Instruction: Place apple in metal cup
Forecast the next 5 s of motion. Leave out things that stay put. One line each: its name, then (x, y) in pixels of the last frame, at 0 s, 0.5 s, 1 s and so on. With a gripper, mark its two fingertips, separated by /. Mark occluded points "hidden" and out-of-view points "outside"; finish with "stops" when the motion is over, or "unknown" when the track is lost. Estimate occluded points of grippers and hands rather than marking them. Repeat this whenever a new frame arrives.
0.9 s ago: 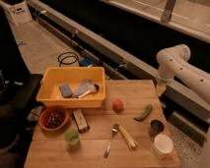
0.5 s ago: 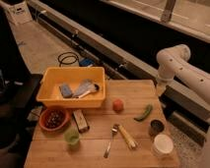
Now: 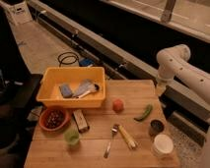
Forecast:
red apple: (118, 106) (118, 106) (118, 106) (118, 106) (118, 106) (118, 106) (118, 106) (118, 106) (118, 106) (131, 104) (146, 102)
robot's right gripper: (157, 97)/(159, 82) (157, 97)/(159, 82) (157, 97)/(159, 82) (144, 101)/(145, 88) (131, 103)/(131, 90) (131, 102)/(132, 90) (130, 105)/(131, 93) (118, 108)/(119, 97) (115, 111)/(114, 103) (121, 103)/(121, 102) (139, 100)/(139, 99)

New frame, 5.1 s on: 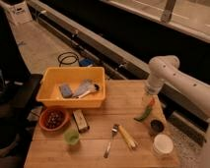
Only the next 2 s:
red apple: (149, 101) (164, 114) (165, 120) (161, 122) (160, 123)
robot's right gripper: (142, 101)/(142, 100) (156, 112)/(157, 111) (157, 123)/(161, 115) (153, 128)/(159, 115) (151, 128)/(157, 116)

